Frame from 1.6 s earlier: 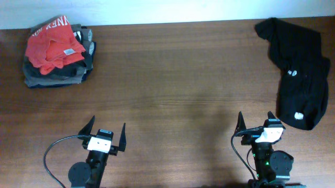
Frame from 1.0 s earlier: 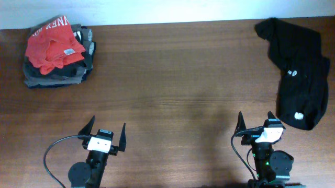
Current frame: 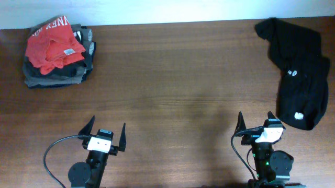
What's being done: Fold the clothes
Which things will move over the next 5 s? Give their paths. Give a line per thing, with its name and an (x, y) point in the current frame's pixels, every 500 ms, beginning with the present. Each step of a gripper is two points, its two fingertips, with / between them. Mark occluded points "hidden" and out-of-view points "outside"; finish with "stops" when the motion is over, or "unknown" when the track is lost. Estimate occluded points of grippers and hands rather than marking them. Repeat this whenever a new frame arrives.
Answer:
robot's left gripper: (95, 117)/(123, 123) (95, 117)/(123, 123) (95, 117)/(123, 123) (95, 117)/(123, 123) (95, 117)/(123, 123) (95, 117)/(123, 123) (91, 110)/(121, 117) (89, 82)/(118, 89) (112, 52)/(136, 60) (127, 61)/(148, 67) (133, 57)/(154, 64)
robot's right gripper: (241, 113)/(268, 112) (241, 113)/(268, 112) (241, 113)/(268, 112) (241, 113)/(268, 112) (241, 113)/(268, 112) (240, 110)/(269, 107) (247, 108)/(279, 105) (251, 94)/(283, 91) (242, 62)/(270, 63) (262, 68)/(286, 76) (285, 79)/(305, 95)

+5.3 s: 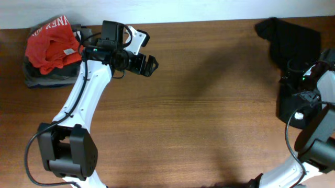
black T-shirt: (299, 72) (299, 72) (292, 68) (263, 57) (206, 45) (157, 44) (208, 66) (234, 73) stops
robot's left gripper: (136, 57)/(157, 65) (137, 56)/(157, 64) (140, 54)/(154, 59) (137, 38)/(150, 43) (92, 23)/(108, 27) (61, 31)/(78, 32) (69, 32)/(86, 33) (122, 47)/(135, 53) (187, 77)/(192, 83) (215, 82)/(219, 88) (215, 89)/(217, 93)
robot's right gripper: (281, 82)/(300, 98) (279, 88)/(296, 98) (284, 92)/(284, 93) (258, 50)/(258, 50) (199, 5)/(199, 5) (151, 17)/(151, 17) (246, 25)/(250, 25) (260, 33)/(277, 40) (266, 34)/(283, 42) stops

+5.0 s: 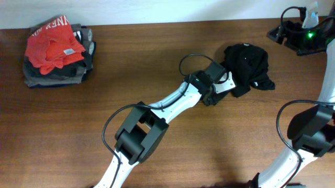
black T-shirt: (234, 73) (234, 73) (233, 72) (229, 70) (225, 71) (223, 71) (222, 71) (222, 71) (222, 71) (198, 69) (192, 70)
robot's left gripper: (215, 89)/(217, 93) (216, 94)/(217, 98) (211, 90)/(211, 90) (197, 67)/(197, 67) (193, 73)/(197, 80) (187, 79)/(191, 87) (182, 73)/(187, 81) (186, 79)/(187, 81) (186, 75)/(186, 75) (175, 48)/(175, 48) (170, 48)/(170, 48)
robot's right gripper: (267, 35)/(284, 43) (268, 35)/(285, 43) (268, 36)/(285, 44) (267, 36)/(284, 44) (265, 37)/(282, 45) (265, 37)/(282, 45) (264, 37)/(281, 45) (264, 37)/(281, 45) (264, 37)/(281, 45) (254, 44)/(267, 49) (212, 53)/(227, 55)

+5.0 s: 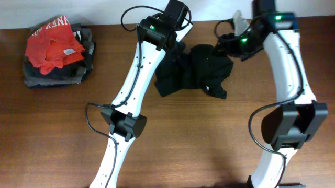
black T-shirt: (192, 70) (189, 70) (187, 70) (191, 67) (204, 64) (202, 65) (187, 69) (182, 70) stops
robot's left gripper: (170, 48)/(170, 48) (164, 46)/(164, 46) (164, 46)/(164, 46) (152, 43)/(152, 43) (136, 35)/(136, 35) (122, 32)/(122, 32) (127, 31)/(127, 31) (132, 31)/(132, 31) stops
robot's right gripper: (212, 53)/(227, 55) (200, 60)/(214, 64) (193, 64)/(198, 65) (234, 60)/(234, 60) (274, 57)/(274, 57) (287, 66)/(287, 66) (280, 67)/(293, 74) (218, 52)/(231, 52) (180, 52)/(193, 51) (180, 57)/(193, 55) (188, 57)/(188, 57)

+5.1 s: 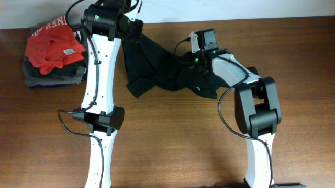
black T-shirt: (182, 70) (186, 62) (195, 48) (208, 64) (203, 88) (199, 80) (193, 74) (195, 81) (196, 85) stops
robot's left gripper: (132, 31)/(132, 31) (124, 29)/(124, 29) (103, 12)/(103, 12) (94, 15)/(94, 15) (57, 35)/(57, 35) (87, 30)/(87, 30) (111, 29)/(111, 29) (118, 39)/(118, 39) (115, 39)/(115, 39) stops
robot's right gripper: (189, 58)/(189, 58) (223, 31)/(223, 31) (280, 20)/(280, 20) (327, 39)/(328, 39) outside (304, 36)/(304, 36) (251, 30)/(251, 30) (239, 39)/(239, 39) (234, 41)/(240, 41) (191, 63)/(195, 63) (180, 74)/(187, 71)

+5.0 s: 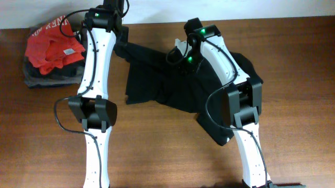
black T-shirt: (196, 85) (196, 85) (196, 85) (196, 83) (193, 78) (183, 67) (165, 73) (123, 95) (119, 95) (125, 84) (128, 79)
robot's left gripper: (114, 40)/(114, 40) (114, 40)/(114, 40) (114, 40)/(114, 40) (114, 41)/(114, 41) (109, 36)/(109, 36) (94, 10)/(94, 10) (85, 11)/(85, 11) (78, 19)/(78, 19) (89, 3)/(89, 3) outside outside
robot's right gripper: (180, 74)/(187, 71) (178, 71)/(188, 65) (184, 66)/(184, 66) (201, 55)/(201, 55) (244, 28)/(244, 28) (269, 23)/(269, 23) (330, 41)/(330, 41) (328, 66)/(328, 66) (264, 57)/(271, 56) (185, 66)/(192, 62) (147, 70)/(157, 66)

